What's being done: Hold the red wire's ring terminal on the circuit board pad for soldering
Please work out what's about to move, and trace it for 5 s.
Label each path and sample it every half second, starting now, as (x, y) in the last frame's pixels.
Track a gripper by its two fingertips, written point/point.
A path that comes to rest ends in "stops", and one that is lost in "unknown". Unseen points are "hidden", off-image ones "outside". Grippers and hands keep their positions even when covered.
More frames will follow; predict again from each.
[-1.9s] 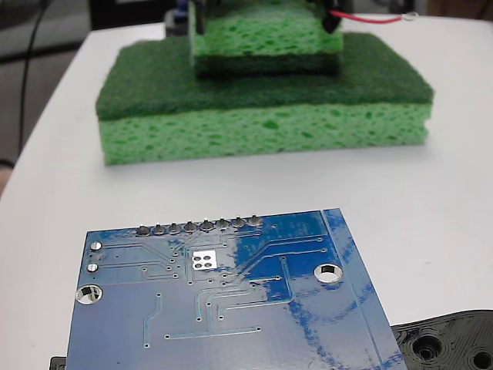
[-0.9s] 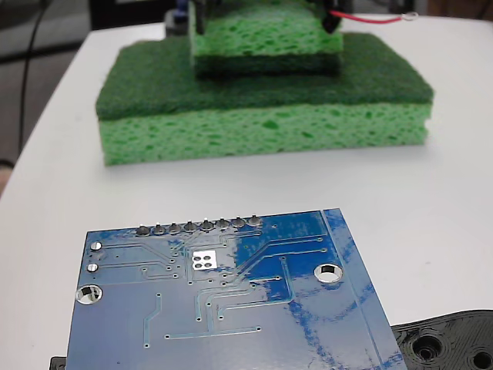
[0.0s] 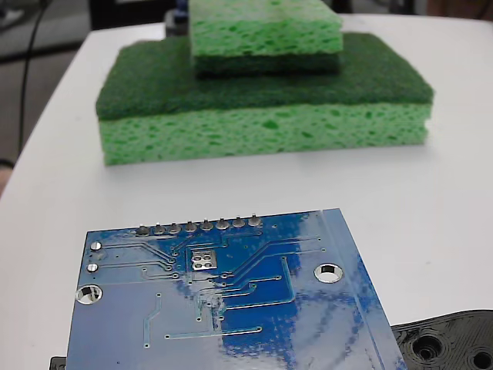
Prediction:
red wire with ring terminal: hidden hidden hidden (153, 118) (178, 149) (211, 201) (195, 204) (160, 211) (151, 218) (155, 234) (158, 235)
black robot gripper: outside outside outside (0, 48)/(138, 109) (3, 59)/(157, 126) (20, 89)/(184, 166) (19, 83)/(172, 166) (7, 86)/(147, 170) (3, 93)/(140, 176) (4, 106)/(143, 191) (5, 106)/(146, 192)

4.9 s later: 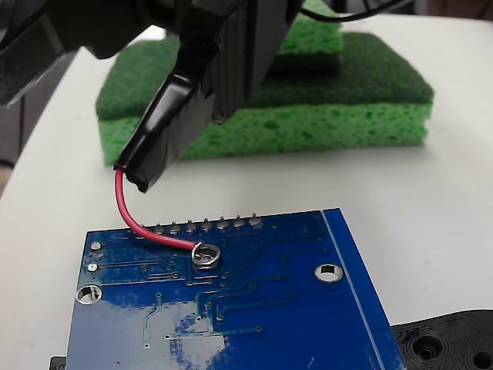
red wire with ring terminal: (156, 235) (167, 237) (167, 237) (161, 237) (159, 237) (158, 237) (175, 212) hidden (344, 22) hidden hidden
metal soldering iron: hidden (345, 191) (341, 215) (339, 232) (338, 234) hidden hidden hidden hidden hidden hidden
black robot gripper: (4, 106)/(144, 192) (12, 106)/(153, 193) (11, 106)/(153, 194) (7, 105)/(149, 195) (6, 105)/(147, 194) (5, 105)/(146, 194) (4, 86)/(154, 169) outside (143, 39)/(297, 38) outside outside

